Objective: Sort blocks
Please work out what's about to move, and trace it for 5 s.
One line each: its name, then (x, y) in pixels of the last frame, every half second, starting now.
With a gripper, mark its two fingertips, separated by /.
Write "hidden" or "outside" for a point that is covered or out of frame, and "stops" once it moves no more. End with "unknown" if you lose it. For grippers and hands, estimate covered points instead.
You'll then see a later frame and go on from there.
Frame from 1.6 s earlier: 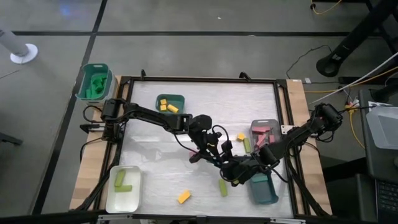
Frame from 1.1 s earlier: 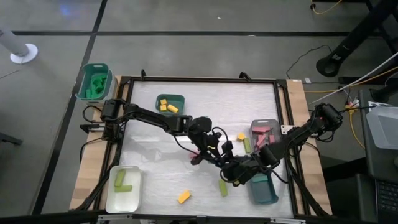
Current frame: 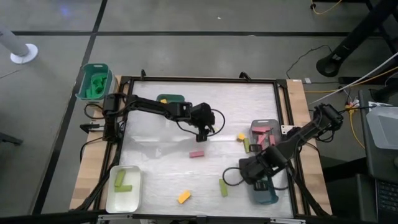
teal block: hidden hidden hidden (202, 118) (203, 118) (203, 119) (204, 121) (215, 135) (229, 154) (244, 166) (257, 175)
robot's left gripper: (212, 124)/(212, 131) (208, 115)/(209, 123) (202, 111)/(203, 118) (201, 111)/(203, 117) (203, 112)/(204, 119) (204, 116)/(206, 123) (201, 119)/(202, 125) (211, 134)/(211, 136) (227, 154)/(226, 157) (248, 163)/(246, 166) (259, 175)/(258, 179)
robot's right gripper: (251, 172)/(251, 169) (263, 183)/(263, 180) (260, 180)/(260, 177) (261, 183)/(260, 174) (259, 182)/(259, 172) (258, 181)/(258, 171) (255, 178)/(255, 168) (253, 173)/(252, 163) (253, 166)/(253, 156) (250, 159)/(251, 148) (246, 151)/(247, 141)

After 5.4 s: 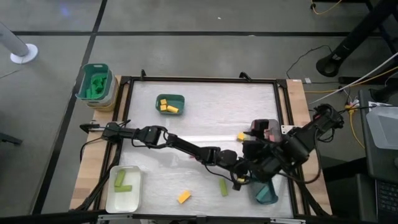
pink block: (197, 154) (197, 154) (197, 154) hidden hidden hidden (197, 154) (219, 151) (222, 154) (225, 156) (228, 158)
robot's left gripper: (261, 175)/(259, 179) (261, 175)/(258, 181) (242, 169)/(239, 176) (201, 163)/(199, 169) (193, 157)/(191, 163) (195, 150)/(195, 156) (195, 151)/(195, 156) (217, 150)/(217, 154) (225, 156)/(224, 159) stops
robot's right gripper: (243, 143)/(244, 133) (242, 141)/(243, 130) (243, 142)/(245, 132) (248, 142)/(248, 133) (252, 142)/(254, 133) (249, 147)/(250, 138) (247, 148)/(248, 139) (243, 155)/(243, 145) (231, 161)/(229, 151) (227, 160)/(226, 154) (227, 159)/(226, 155)

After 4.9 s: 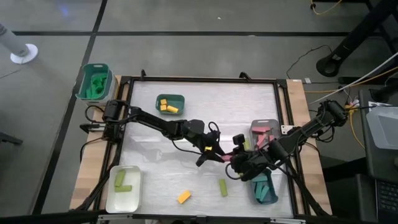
pink block: (228, 158) (228, 158) (228, 157) (239, 147) (255, 137) (259, 137) (255, 138) stops
robot's left gripper: (227, 156)/(225, 160) (227, 156)/(225, 159) (227, 156)/(225, 161) (218, 151)/(217, 157) (213, 152)/(212, 157) (211, 161)/(210, 165) (197, 175)/(195, 180) (181, 187)/(181, 192) (176, 193)/(176, 199) (178, 189)/(181, 197) (182, 191)/(186, 200)
robot's right gripper: (227, 158)/(226, 155) (227, 159)/(226, 154) (227, 158)/(226, 156) (240, 150)/(240, 147) (264, 134)/(265, 132) (274, 138)/(275, 136) (275, 139)/(276, 135) stops

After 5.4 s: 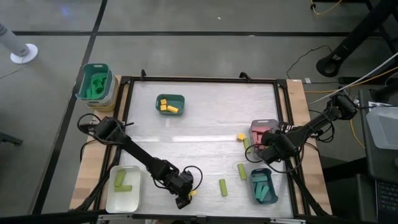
robot's left gripper: (182, 191)/(186, 200) (184, 185)/(186, 192) (195, 169)/(197, 174) (188, 125)/(190, 129) (173, 96)/(177, 100) (171, 94)/(176, 99) (171, 93)/(176, 99) (171, 93)/(176, 99) (171, 93)/(176, 99) (175, 100)/(181, 106) (179, 98)/(184, 105)
robot's right gripper: (276, 142)/(277, 137) (273, 141)/(275, 136) (260, 141)/(262, 137) (242, 148)/(243, 143) (236, 143)/(237, 138) (234, 138)/(236, 134) (234, 136)/(237, 129) (238, 138)/(240, 131) (240, 140)/(242, 133) (236, 141)/(237, 137) (218, 140)/(218, 135)

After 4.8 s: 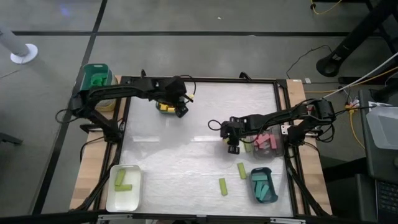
small yellow block: hidden hidden (197, 129) (193, 126) (193, 128) (193, 128) (194, 126) (194, 119) hidden hidden (180, 104)
robot's left gripper: (179, 100)/(184, 106) (178, 103)/(182, 109) (183, 119)/(184, 125) (187, 124)/(187, 130) (192, 123)/(192, 130) (195, 124)/(195, 130) (195, 125)/(195, 129) (195, 116)/(196, 119) (183, 99)/(185, 102) (173, 99)/(177, 103) (172, 99)/(178, 103)
robot's right gripper: (228, 141)/(228, 137) (205, 136)/(204, 130) (196, 132)/(195, 126) (191, 130)/(190, 123) (191, 130)/(190, 124) (191, 130)/(190, 124) (191, 129)/(190, 120) (198, 119)/(199, 109) (215, 145)/(215, 135) (222, 165)/(224, 157) (226, 174)/(230, 167)

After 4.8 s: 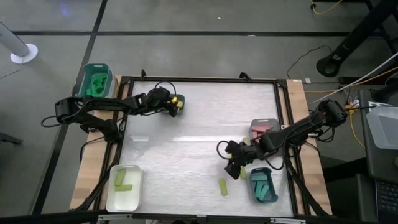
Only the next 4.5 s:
lime green block: (223, 187) (223, 187) (223, 187) (223, 187) (222, 188) (221, 189) (214, 184) (200, 170) (195, 157) (192, 146)
robot's left gripper: (173, 99)/(178, 103) (177, 105)/(180, 109) (171, 130)/(170, 136) (169, 134)/(168, 141) (169, 134)/(169, 141) (171, 135)/(171, 142) (176, 137)/(177, 144) (183, 140)/(184, 145) (186, 144)/(188, 148) (186, 146)/(188, 150)
robot's right gripper: (225, 169)/(228, 162) (226, 184)/(230, 177) (235, 192)/(231, 183) (232, 187)/(224, 182) (228, 188)/(220, 184) (225, 187)/(219, 182) (222, 185)/(219, 182) (202, 168)/(200, 164) (197, 153)/(195, 148) (194, 148)/(193, 143)

